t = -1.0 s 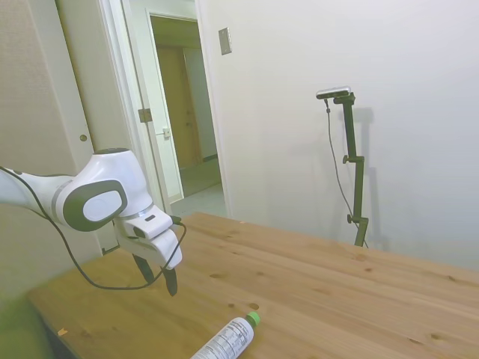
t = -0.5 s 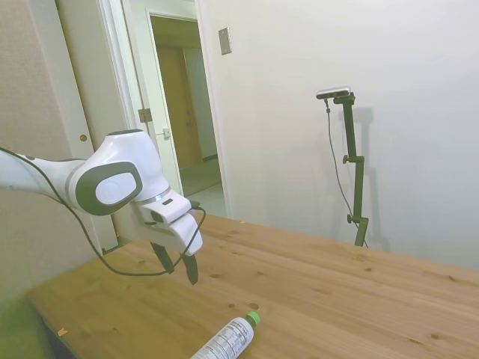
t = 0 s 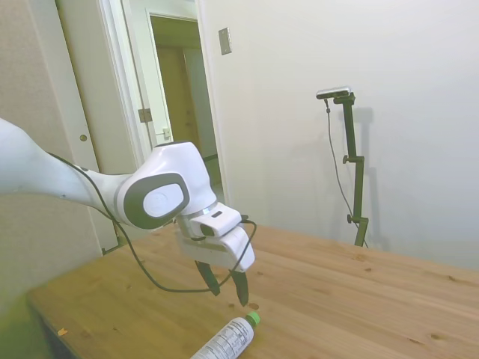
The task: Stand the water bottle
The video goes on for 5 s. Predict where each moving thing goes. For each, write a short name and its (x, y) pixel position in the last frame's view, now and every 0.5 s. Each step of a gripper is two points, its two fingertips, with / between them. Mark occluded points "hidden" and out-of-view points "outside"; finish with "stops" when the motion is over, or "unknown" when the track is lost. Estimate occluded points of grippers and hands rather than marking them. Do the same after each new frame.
white water bottle with green cap: (223, 344) (223, 344) (223, 344) (223, 344) (224, 345) (226, 342) (223, 311) (237, 246) (251, 242) (264, 238) (278, 233)
gripper: (245, 300)/(220, 292) (273, 310)/(246, 301) (271, 318)/(244, 309) (269, 325)/(242, 316) (270, 329)/(245, 320) (263, 327)/(253, 323) (249, 265)/(243, 263) (244, 214)/(239, 212) (249, 184)/(245, 183) (263, 197)/(259, 196) (277, 207)/(273, 206)

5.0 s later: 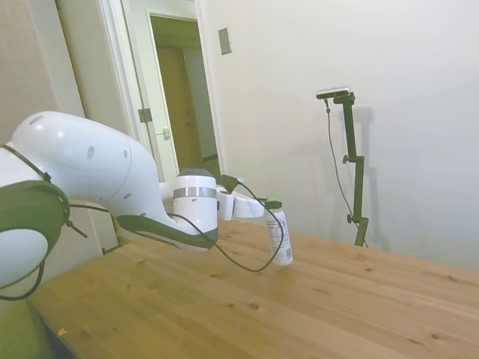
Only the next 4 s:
white water bottle with green cap: (278, 233) (278, 241) (276, 243) (276, 244) stops
gripper: (277, 207)/(273, 206) (276, 216)/(272, 215) (274, 217)/(270, 215) (275, 222)/(266, 218) (276, 216)/(262, 211) (276, 208)/(261, 203) (265, 198)/(251, 193) (228, 238)/(213, 231) (178, 259)/(162, 251)

